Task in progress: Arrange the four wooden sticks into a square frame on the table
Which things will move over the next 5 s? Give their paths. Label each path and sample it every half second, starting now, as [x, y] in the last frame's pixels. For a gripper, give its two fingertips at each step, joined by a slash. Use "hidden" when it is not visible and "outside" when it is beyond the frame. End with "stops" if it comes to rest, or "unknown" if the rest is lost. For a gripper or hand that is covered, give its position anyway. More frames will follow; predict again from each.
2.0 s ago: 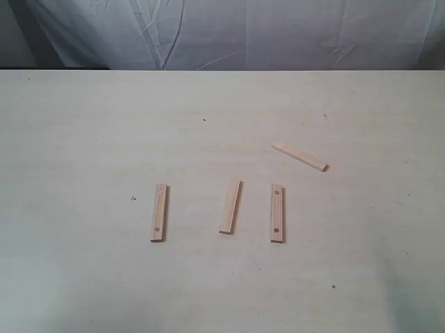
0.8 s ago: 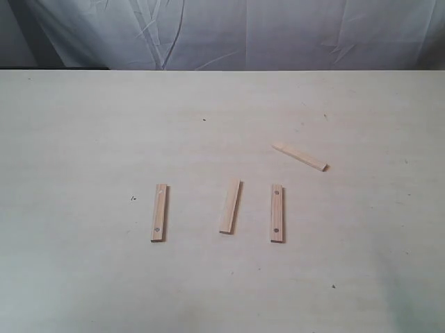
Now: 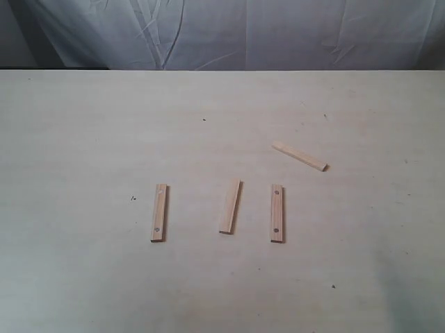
plain wooden stick: [230, 207] [230, 207] [230, 207] [230, 207] [230, 207] [229, 206] [243, 185] [266, 151] [270, 150] [270, 156] [270, 159]
robot's left gripper: outside [116, 131]/[116, 131] [233, 168]/[233, 168] [235, 186]/[238, 187] [218, 196]/[240, 203] [220, 197]/[242, 204] [223, 202]/[235, 207] [266, 137]/[277, 143] [274, 145]/[283, 152] [266, 152]/[277, 160] [252, 164]/[271, 172]

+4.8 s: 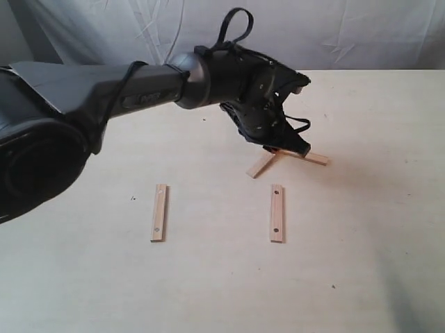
wooden stick with two dots: [277, 213] [277, 213] [277, 213] [277, 213] [283, 216] [294, 216] [299, 199] [304, 173] [309, 176] [310, 171] [309, 171]
robot's left gripper: [264, 141]/[280, 151] [279, 189]/[299, 201] [270, 210]/[303, 225] [265, 201]/[306, 217] [267, 208]/[306, 223] [289, 216]/[303, 223] [298, 166]/[312, 171] [302, 166]/[315, 171] [307, 169]/[320, 174] [292, 159]/[310, 168] [174, 151]/[192, 161]

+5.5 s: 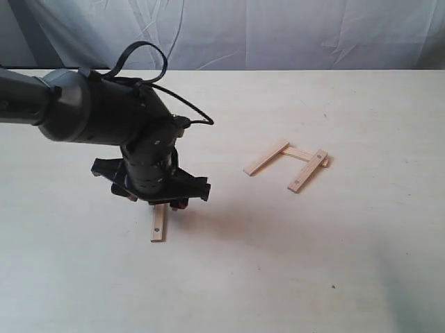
wooden stick with two dots: [159, 212] [171, 195] [183, 177] [195, 160] [249, 131] [285, 134] [287, 142] [280, 162] [277, 172] stops
robot's left gripper: [139, 197]/[178, 206] [150, 215]/[188, 219] [164, 216]/[178, 218] [195, 154]/[203, 165] [260, 133]/[260, 146] [282, 129]/[278, 143] [283, 149]/[275, 159] [282, 163]/[275, 173] [288, 161]/[276, 178] [282, 128]/[282, 140] [209, 95]/[209, 95]

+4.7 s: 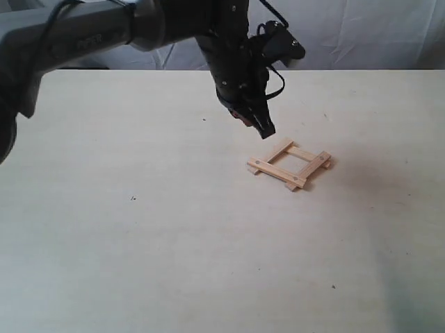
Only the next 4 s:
robot's left gripper: [254, 123]/[254, 123] [187, 83]/[187, 83] [107, 88]/[107, 88] [37, 113]/[38, 114] outside outside outside outside outside

